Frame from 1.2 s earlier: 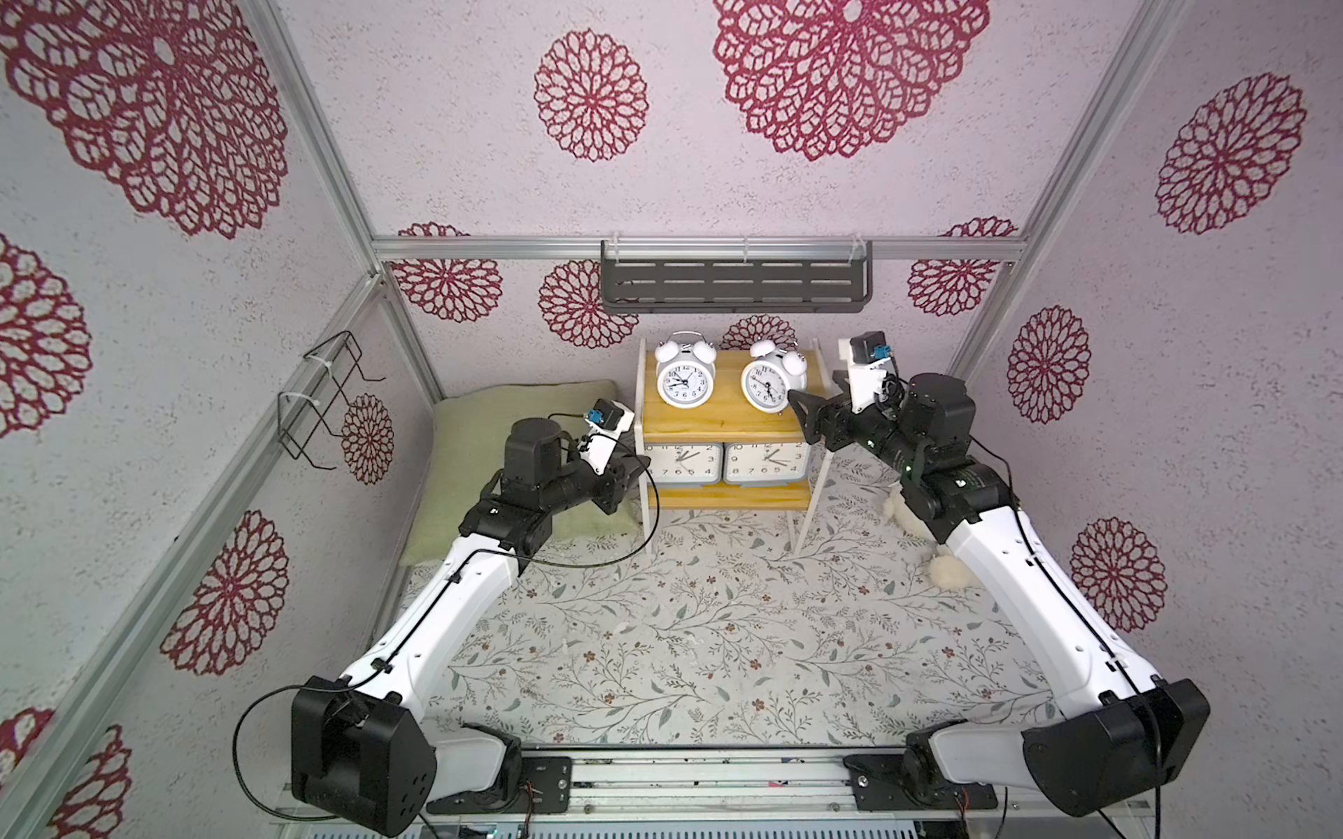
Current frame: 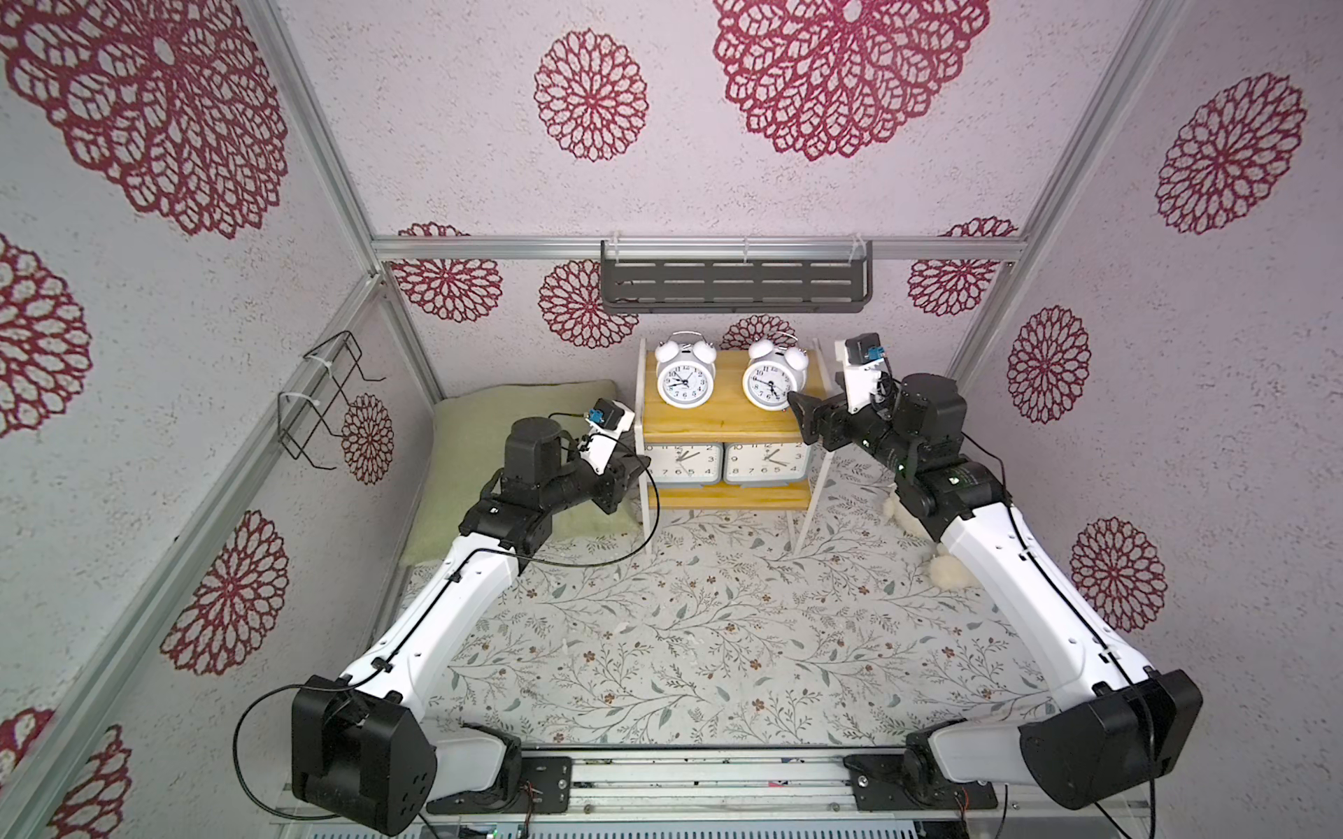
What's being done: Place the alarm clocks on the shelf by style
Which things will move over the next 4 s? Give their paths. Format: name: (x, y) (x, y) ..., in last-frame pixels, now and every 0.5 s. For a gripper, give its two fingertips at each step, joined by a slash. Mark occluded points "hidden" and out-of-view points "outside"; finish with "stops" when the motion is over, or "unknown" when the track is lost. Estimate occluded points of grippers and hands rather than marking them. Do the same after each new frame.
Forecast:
robot's left gripper: (636, 452)/(648, 462) (636, 452)/(648, 462) (636, 452)/(648, 462) (622, 447)/(650, 469) (571, 455)/(625, 481) (525, 480)/(583, 485) (481, 502)/(539, 498) (460, 521)/(514, 512) (472, 525)/(523, 517)
robot's right gripper: (792, 395)/(839, 376) (797, 392)/(846, 375) (797, 391)/(848, 374) (799, 410)/(853, 389) (820, 450)/(878, 429) (838, 504)/(897, 497) (872, 530)/(931, 536) (872, 531)/(928, 537) (864, 533)/(918, 537)

